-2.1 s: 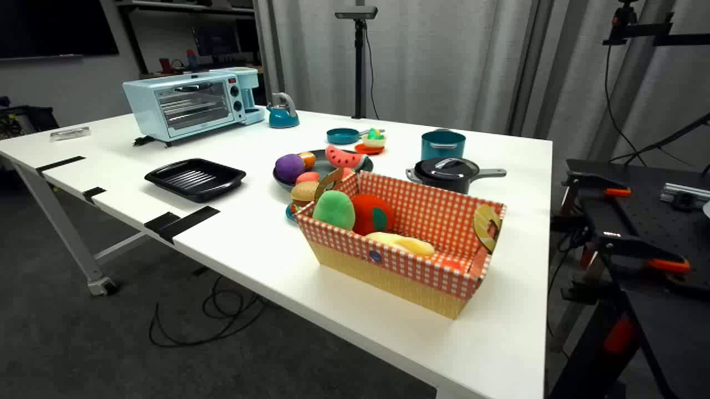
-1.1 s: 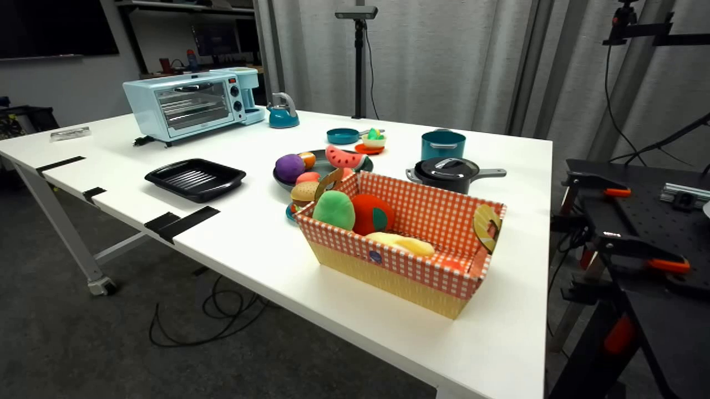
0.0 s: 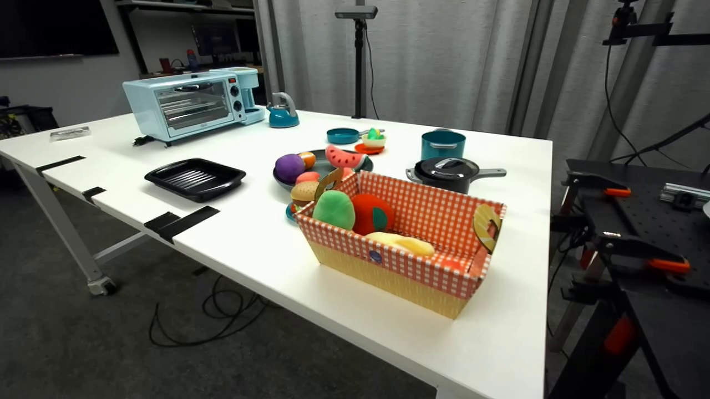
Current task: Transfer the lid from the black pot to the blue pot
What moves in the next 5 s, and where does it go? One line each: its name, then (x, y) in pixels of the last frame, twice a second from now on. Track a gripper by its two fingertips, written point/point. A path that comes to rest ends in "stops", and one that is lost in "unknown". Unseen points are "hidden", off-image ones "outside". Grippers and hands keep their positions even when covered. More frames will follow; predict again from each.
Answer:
glass pot lid with black handle: (447, 168) (447, 168) (447, 168) (447, 168) (447, 168) (447, 168) (447, 168) (447, 168) (446, 168) (445, 163) (444, 146)
gripper: outside (465, 29)/(460, 23) (483, 67)/(491, 68) (482, 93)/(501, 95) (469, 111)/(495, 116) (447, 128)/(472, 138) (440, 144)/(466, 157) (442, 155)/(461, 166) (444, 162)/(450, 165) (444, 161)/(448, 163) (444, 150)/(447, 152)

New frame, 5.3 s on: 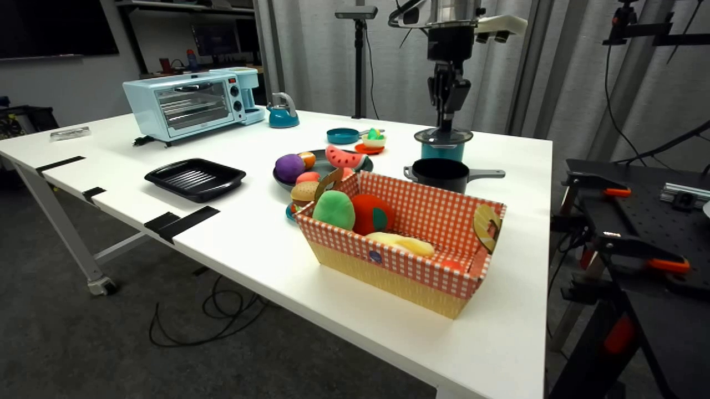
glass pot lid with black handle: (444, 135) (432, 103) (437, 92) (438, 105) (439, 119) (441, 128) (442, 135) stops
gripper: (443, 130)/(445, 131) (432, 98)/(433, 99) (438, 87)/(438, 88) (437, 101)/(437, 103) (439, 116)/(437, 118) (443, 124)/(441, 126) (445, 131)/(443, 133) (449, 126)/(440, 135) (449, 123)/(438, 134) (440, 117)/(430, 127) (438, 108)/(430, 117)

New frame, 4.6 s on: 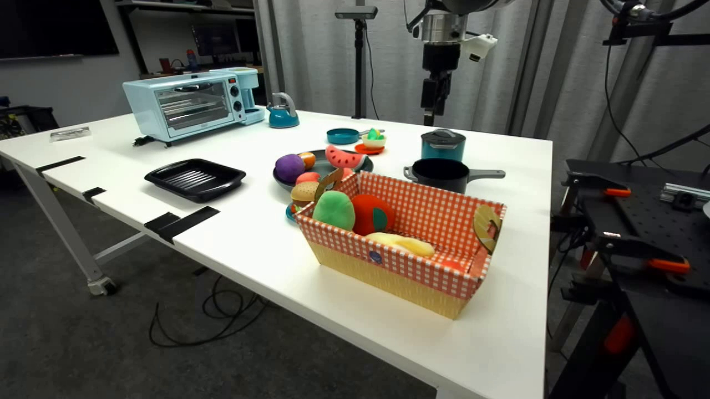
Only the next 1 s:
gripper: (439, 115)/(430, 126) (437, 103)/(429, 112) (432, 71)/(420, 77)

